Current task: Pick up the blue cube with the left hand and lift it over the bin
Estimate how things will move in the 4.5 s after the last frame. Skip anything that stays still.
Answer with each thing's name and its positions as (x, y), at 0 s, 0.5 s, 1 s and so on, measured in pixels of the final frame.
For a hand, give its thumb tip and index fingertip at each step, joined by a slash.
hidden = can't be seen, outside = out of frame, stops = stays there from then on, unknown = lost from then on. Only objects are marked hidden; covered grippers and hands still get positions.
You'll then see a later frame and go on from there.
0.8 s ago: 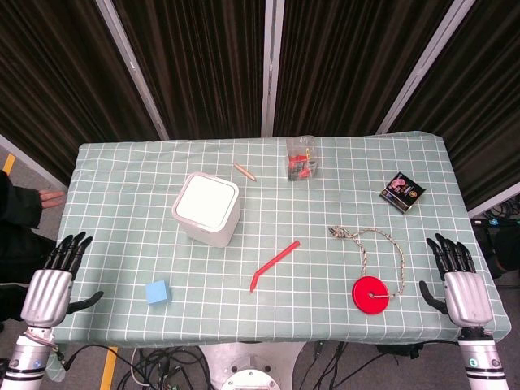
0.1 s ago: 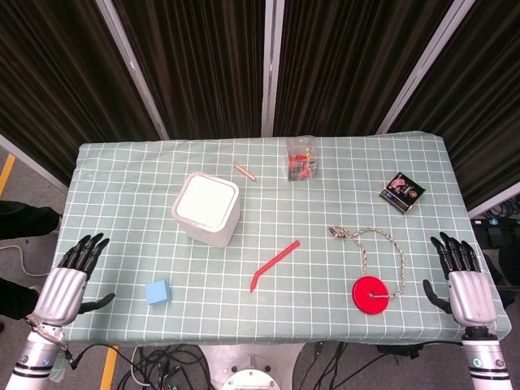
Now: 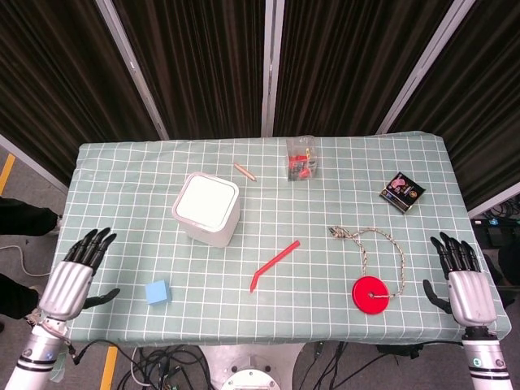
blue cube: (158, 292) (158, 292) (158, 292) (158, 292) (158, 292) (158, 292) (158, 292) (157, 293) (171, 245) (183, 206)
left robot hand: (119, 290)/(115, 235) (167, 258)/(185, 207) (176, 257)/(197, 207) (156, 268)/(171, 215) (139, 296)/(149, 241) (154, 318)/(167, 266) (160, 314)/(170, 272) (165, 305)/(166, 281) (181, 257)/(181, 232) (193, 219)/(193, 193)

